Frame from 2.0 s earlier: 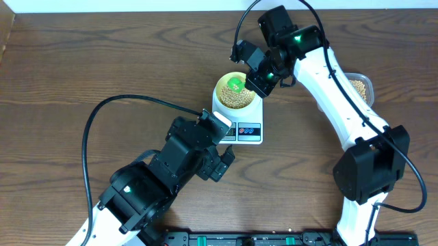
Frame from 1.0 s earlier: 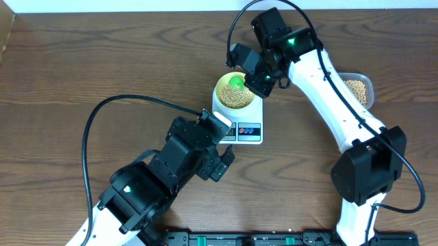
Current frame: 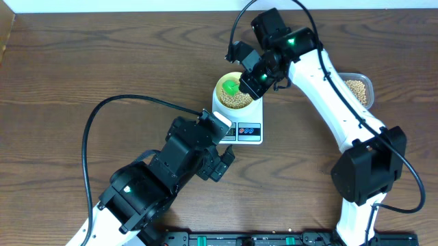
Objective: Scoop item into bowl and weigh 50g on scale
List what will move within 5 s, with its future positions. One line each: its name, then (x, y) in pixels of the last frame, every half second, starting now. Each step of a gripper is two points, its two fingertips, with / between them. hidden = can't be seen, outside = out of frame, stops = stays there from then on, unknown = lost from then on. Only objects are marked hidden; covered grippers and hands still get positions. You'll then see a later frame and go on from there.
green plastic scoop: (234, 87) (239, 84) (242, 81) (242, 87) (243, 87) (241, 89) (236, 92) (233, 95) (233, 94) (237, 91) (237, 90)
robot's right gripper: (243, 88)/(243, 88) (247, 86)/(247, 86) (249, 84)/(249, 84) (247, 87)/(247, 87) (249, 89)/(249, 89) (245, 91)/(245, 91) (244, 95)/(244, 95) (239, 98)/(239, 98) (240, 97)/(240, 97) (244, 93)/(244, 93) (246, 90)/(246, 90)

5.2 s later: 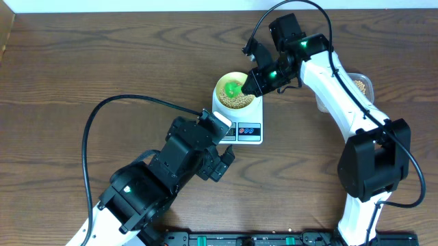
green plastic scoop: (236, 90) (272, 81) (308, 73) (334, 74) (352, 77) hidden hidden hidden hidden hidden hidden
robot's right gripper: (245, 90)/(245, 90) (273, 71)/(273, 71) (322, 73)/(322, 73) (349, 76)/(349, 76) (360, 81)/(360, 81) (355, 77)/(355, 77) (356, 83)/(356, 83) (353, 81)/(353, 81) (347, 81)/(347, 81) (342, 89)/(342, 89) (337, 96)/(340, 96)

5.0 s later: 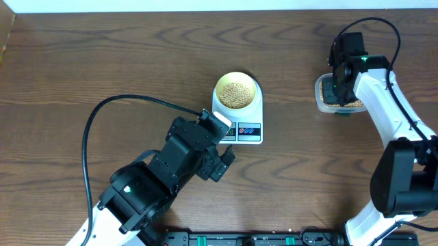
robot's right gripper: (337, 96)/(340, 96) (323, 84)/(359, 80) (340, 103)/(386, 99) (328, 124)/(369, 123) (322, 134)/(360, 133) (313, 139)/(349, 134) (313, 132)/(350, 125) (320, 135)/(360, 128) (319, 140)/(358, 134) stops

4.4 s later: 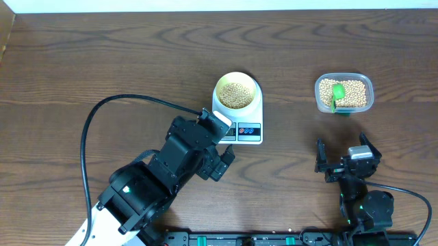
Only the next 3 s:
robot's left gripper: (197, 122)/(229, 146) (197, 122)/(229, 146) (131, 105)/(176, 116) (112, 133)/(156, 140) (133, 129)/(170, 135) (140, 136)/(173, 141) (140, 136)/(173, 141)

